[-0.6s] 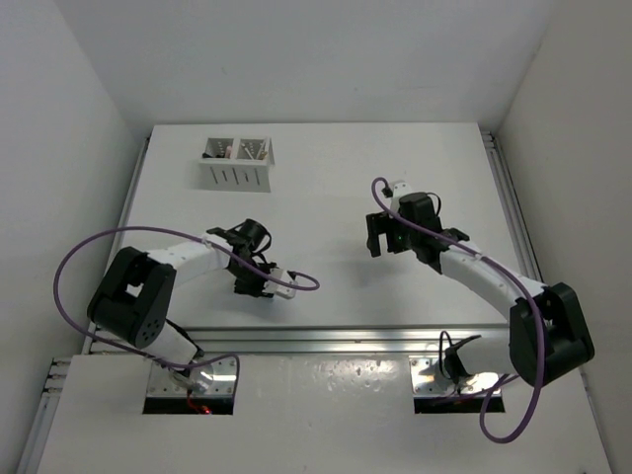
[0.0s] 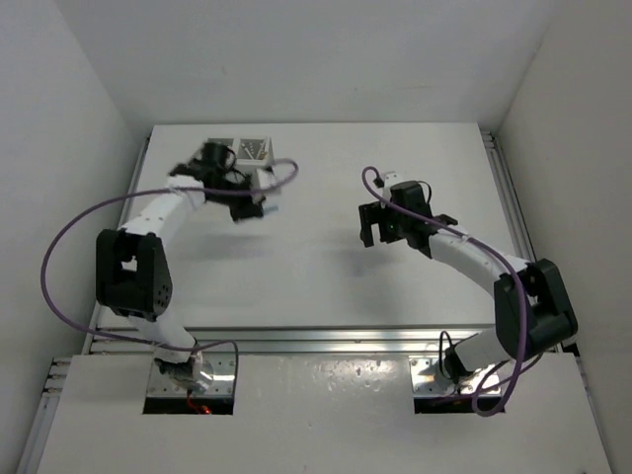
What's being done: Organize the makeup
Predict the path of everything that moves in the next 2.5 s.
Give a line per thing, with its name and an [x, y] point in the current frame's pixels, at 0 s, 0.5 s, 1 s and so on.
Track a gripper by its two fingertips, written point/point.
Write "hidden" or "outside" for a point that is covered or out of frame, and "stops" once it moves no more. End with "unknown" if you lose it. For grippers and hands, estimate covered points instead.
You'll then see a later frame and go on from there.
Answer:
light blue makeup tube: [261, 211] [236, 161] [218, 129] [224, 146] [226, 151] [226, 151]
robot's left gripper: [262, 214]/[263, 216] [214, 106]/[215, 107] [221, 123]/[222, 123] [207, 131]/[217, 137] [120, 117]/[147, 120] [139, 192]/[166, 191]
robot's right gripper: [361, 236]/[391, 227] [349, 214]/[377, 206] [342, 198]/[370, 190] [346, 203]/[375, 195] [417, 208]/[450, 213] [431, 216]/[466, 221]

